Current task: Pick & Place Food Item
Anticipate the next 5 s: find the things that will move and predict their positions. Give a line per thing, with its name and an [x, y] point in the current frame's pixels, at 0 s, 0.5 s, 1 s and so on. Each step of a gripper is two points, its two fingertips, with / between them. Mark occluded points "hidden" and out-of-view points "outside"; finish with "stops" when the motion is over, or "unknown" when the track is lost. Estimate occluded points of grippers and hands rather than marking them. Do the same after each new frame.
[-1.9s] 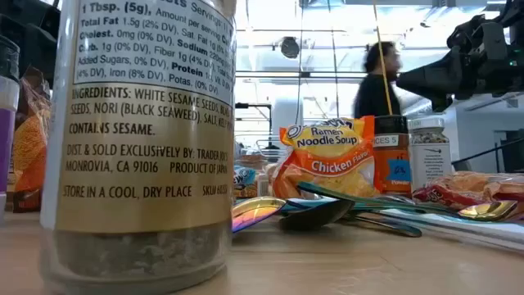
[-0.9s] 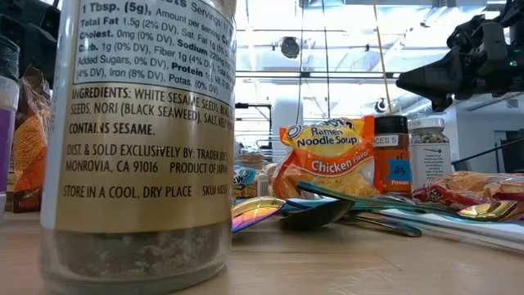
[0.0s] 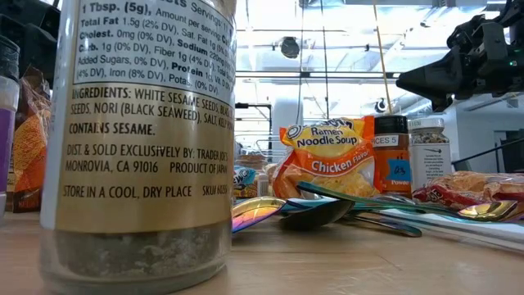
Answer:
robot's right gripper: [399, 88]/[397, 92] [399, 88]/[397, 92] [399, 88]/[397, 92] [399, 85]/[397, 89] [399, 68]/[397, 76] [411, 23]/[401, 38] [403, 51]/[384, 75] [419, 88]/[401, 97] [433, 133]/[417, 135] [428, 134]/[415, 136] [425, 126]/[416, 129]

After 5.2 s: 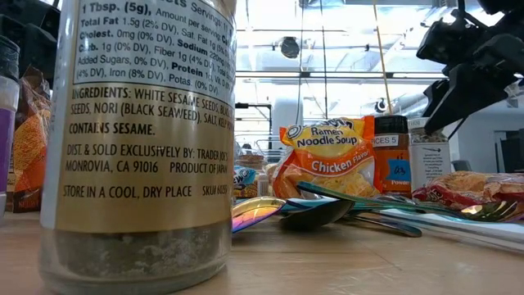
white-labeled spice jar: [429, 157] [394, 128] [371, 112] [368, 116] hidden hidden hidden hidden hidden hidden hidden
robot's right gripper: [425, 125]/[416, 129] [393, 88]/[391, 94] [366, 80]/[375, 83] [372, 110]/[383, 111] [377, 135]/[389, 135] [381, 148]/[394, 147] [377, 147]/[395, 145] [354, 98]/[368, 110] [340, 37]/[335, 66] outside/[363, 34] [379, 66]/[361, 78]

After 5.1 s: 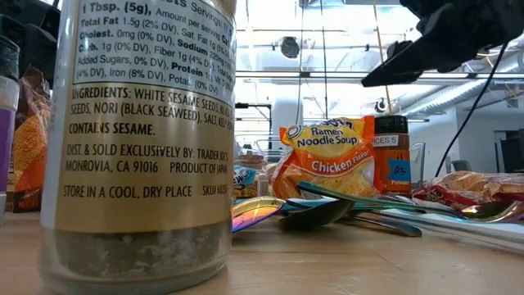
red spice jar with black lid: [392, 158] [392, 158] [392, 158] [392, 154] [391, 149] [379, 110] [378, 111] [377, 123] [364, 109] [386, 130] [394, 148]
robot's right gripper: [380, 69]/[363, 81] [385, 108]/[370, 112] [390, 129]/[373, 134] [389, 127]/[375, 131] [387, 121]/[376, 126] [381, 70]/[376, 83] [376, 83]/[378, 92] [375, 97]/[382, 103] [357, 82]/[368, 86] [383, 113]/[396, 114] [391, 140]/[404, 140]

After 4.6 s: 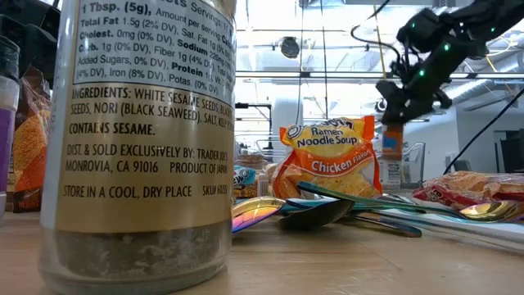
red spice jar with black lid: [393, 136] [395, 151] [397, 165] stops
robot's right gripper: [386, 121]/[400, 122] [391, 141]/[404, 141] [392, 150]/[405, 149] [390, 146]/[404, 143] [358, 91]/[364, 101] [375, 83]/[363, 97] [376, 115]/[359, 126] [358, 126]/[343, 135] [360, 133]/[349, 139] [349, 135]/[348, 136] [354, 117]/[341, 129]

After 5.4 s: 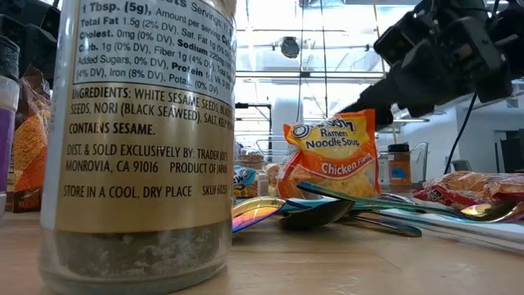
robot's left gripper: [129, 75]/[103, 62] [129, 75]/[103, 62] [129, 75]/[103, 62] [135, 53]/[121, 43] [131, 38]/[110, 9] [150, 103]/[152, 79] [186, 102]/[202, 85] [197, 137]/[219, 131] [189, 142]/[209, 138] [194, 141]/[207, 138] [227, 67]/[237, 56]
robot's right gripper: [357, 91]/[336, 110] [347, 20]/[329, 45] [401, 27]/[382, 47] [402, 27]/[383, 50] [407, 28]/[386, 52] [405, 22]/[384, 47] [405, 22]/[384, 46] [405, 22]/[384, 46] [405, 22]/[384, 46] [405, 22]/[384, 46] [383, 25]/[366, 48]

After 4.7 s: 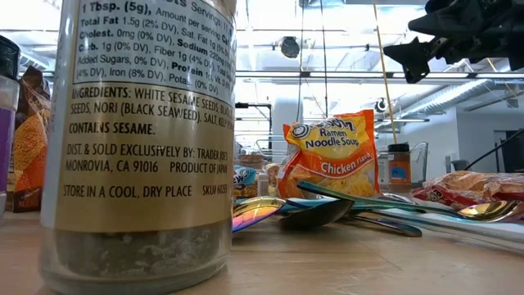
green-labeled spice jar: hidden hidden [293, 32] [301, 24] [301, 27] [318, 22] [340, 15] [338, 16] [330, 14] [330, 11] [324, 8]
robot's left gripper: [197, 125]/[209, 120] [249, 35]/[257, 20] [287, 6]/outside outside outside outside outside [298, 12]/outside [332, 13]/outside [330, 15]/outside [330, 10]/outside
robot's right gripper: [404, 23]/[382, 47] [368, 22]/[351, 43] [335, 16]/[314, 45] [303, 33]/[284, 61] [297, 36]/[286, 51] [321, 25]/[311, 40] [344, 20]/[336, 33] [323, 23]/[317, 36] [320, 13]/[314, 28] [320, 13]/[313, 27] [319, 25]/[312, 41]

